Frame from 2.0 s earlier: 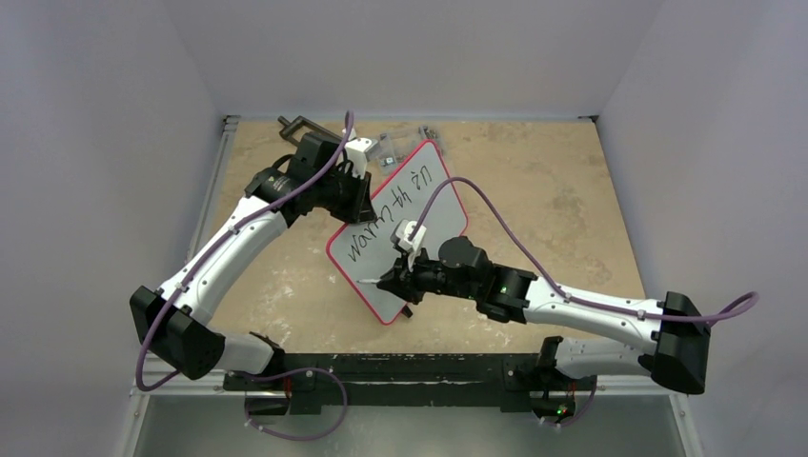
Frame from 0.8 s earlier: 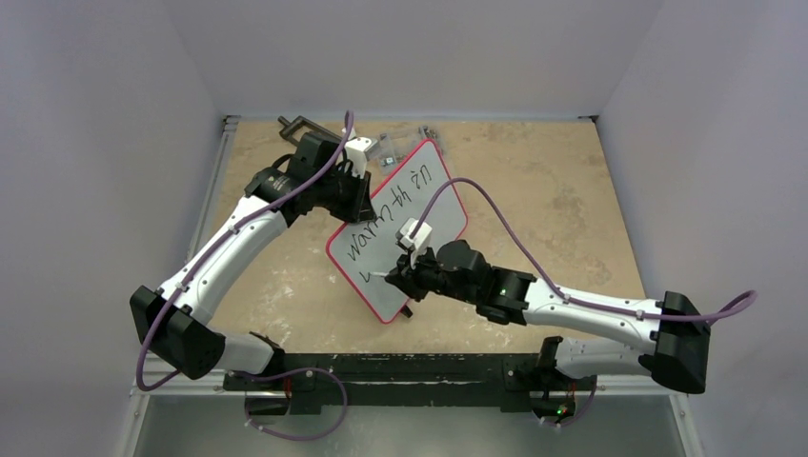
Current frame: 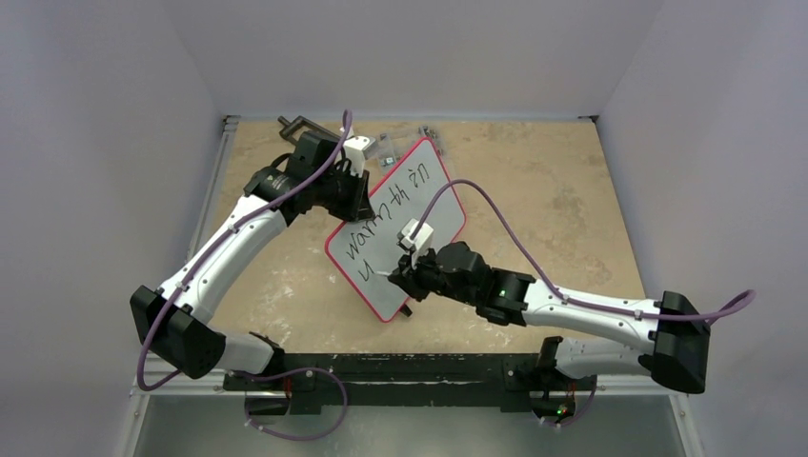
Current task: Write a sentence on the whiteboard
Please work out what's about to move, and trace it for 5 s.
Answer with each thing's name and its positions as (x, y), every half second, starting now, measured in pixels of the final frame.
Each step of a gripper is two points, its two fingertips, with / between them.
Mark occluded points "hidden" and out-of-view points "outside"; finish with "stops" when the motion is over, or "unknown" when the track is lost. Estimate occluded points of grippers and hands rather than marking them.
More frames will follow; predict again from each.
white marker pen: (395, 275) (401, 291) (383, 287) (392, 271) (396, 270) (400, 273) (404, 277) (401, 271) (395, 265) stops
robot's right gripper: (390, 274)/(392, 272) (397, 292)/(399, 289) (378, 285)/(379, 282) (387, 268)/(389, 265) (392, 267)/(394, 265) (393, 271)/(395, 269) (401, 278)/(403, 276) (396, 266)/(399, 264) (391, 261)/(393, 259) (389, 262)/(391, 260) (387, 267)/(389, 265)

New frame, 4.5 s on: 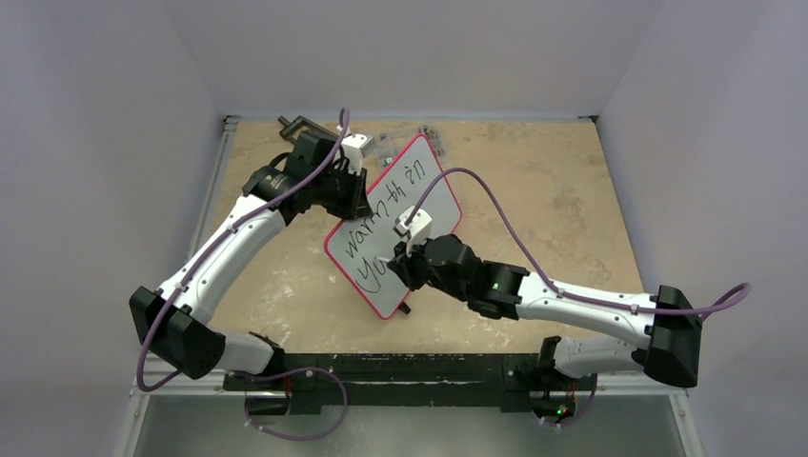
white marker pen: (394, 265) (393, 269) (396, 265) (399, 260) (404, 270) (405, 267) (404, 261) (408, 265) (412, 266) (412, 253) (407, 243)
robot's right gripper: (389, 262)/(391, 260) (387, 267)/(389, 265) (394, 262)/(396, 260) (394, 258)/(397, 256) (397, 264)/(400, 262) (404, 269)/(406, 268) (396, 248)/(399, 246) (404, 260)/(406, 258) (409, 266)/(411, 265) (406, 250)/(409, 248) (404, 238)/(406, 236)

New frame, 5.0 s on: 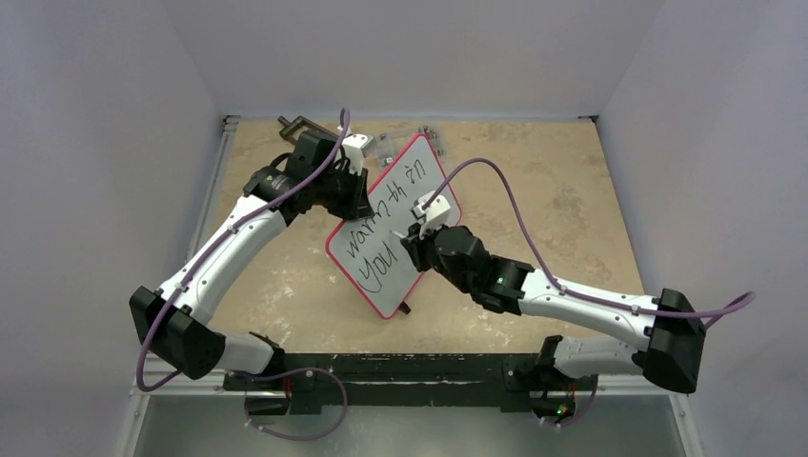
white marker pen: (407, 242) (412, 251) (417, 261) (412, 257) (410, 244) (412, 238) (421, 228) (440, 221) (438, 226) (433, 225) (428, 219)
robot's right gripper: (404, 238)/(406, 236) (405, 239)/(407, 238) (416, 265)/(419, 263) (409, 251)/(411, 250) (407, 239)/(410, 237) (408, 234)/(411, 232) (419, 222)/(422, 221) (439, 218)/(441, 217) (437, 227)/(439, 225) (431, 226)/(433, 225) (425, 217)/(428, 216)

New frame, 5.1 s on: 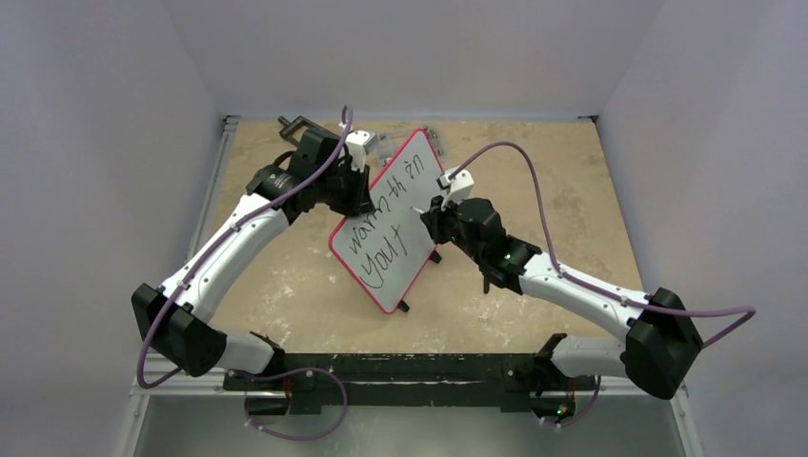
robot's right gripper: (424, 214)/(426, 212) (422, 213)/(425, 211) (422, 221)/(424, 220) (426, 222)/(429, 221) (428, 225)/(431, 224) (424, 231)/(427, 230) (436, 219)/(439, 218) (431, 204)/(434, 203) (430, 207)/(433, 206) (433, 216)/(435, 215) (433, 206)/(436, 205)

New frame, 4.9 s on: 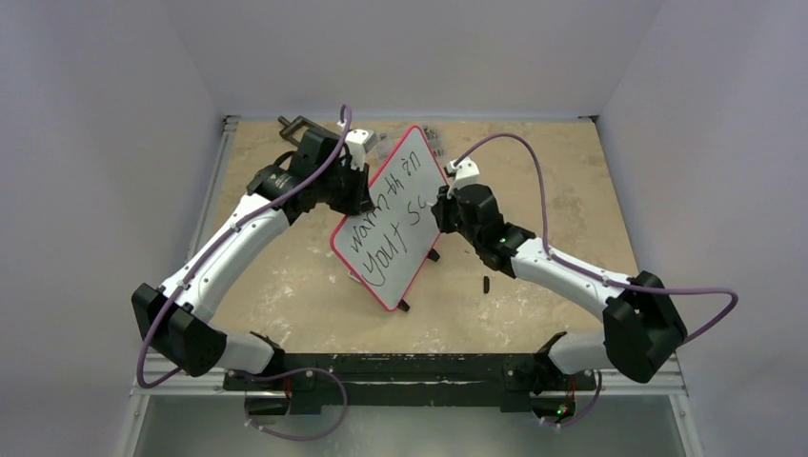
white marker pen: (438, 210) (435, 206) (435, 203) (440, 198) (441, 199) (441, 201) (443, 204) (443, 193) stops
robot's right gripper: (433, 208)/(436, 207) (432, 204)/(435, 203) (429, 203)/(432, 202) (438, 195)/(441, 194) (436, 194)/(438, 193) (436, 199)/(439, 198) (438, 202)/(441, 201) (438, 190)/(441, 190) (438, 187)/(440, 187) (440, 195)/(442, 195) (443, 194)/(446, 193)

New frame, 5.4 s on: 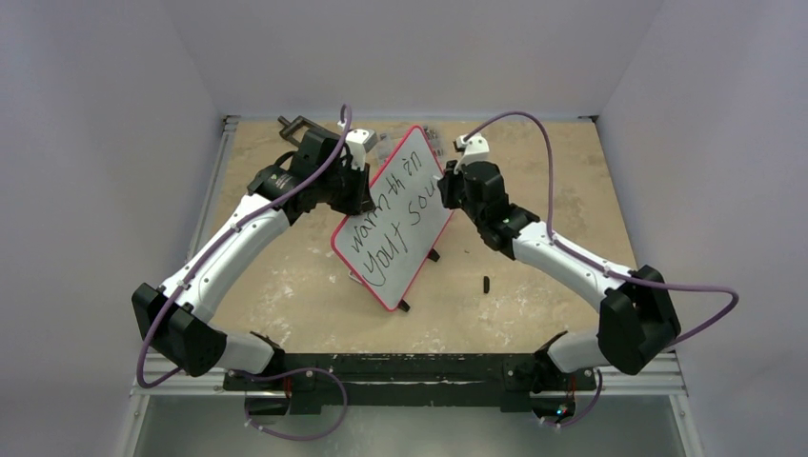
red-framed whiteboard: (394, 218) (394, 218) (394, 218) (394, 218) (394, 218) (394, 218) (394, 218) (393, 218) (390, 221) (384, 226) (377, 230)
white marker pen: (444, 184) (442, 172) (445, 181) (448, 190) (449, 193) (450, 189) (465, 193) (474, 202) stops
robot's left gripper: (368, 205)/(370, 206) (368, 205)/(370, 206) (367, 205)/(370, 206) (367, 205)/(370, 206) (367, 205)/(370, 206) (368, 205)/(370, 206) (368, 205)/(371, 206) (370, 204)/(372, 205) (363, 212)/(365, 213) (355, 219)/(359, 220) (337, 226)/(348, 229)
robot's right gripper: (441, 181)/(444, 181) (438, 169)/(441, 169) (441, 182)/(444, 181) (445, 194)/(448, 194) (446, 191)/(449, 191) (446, 187)/(449, 187) (465, 184)/(468, 184) (471, 199)/(475, 199) (472, 206)/(475, 206) stops

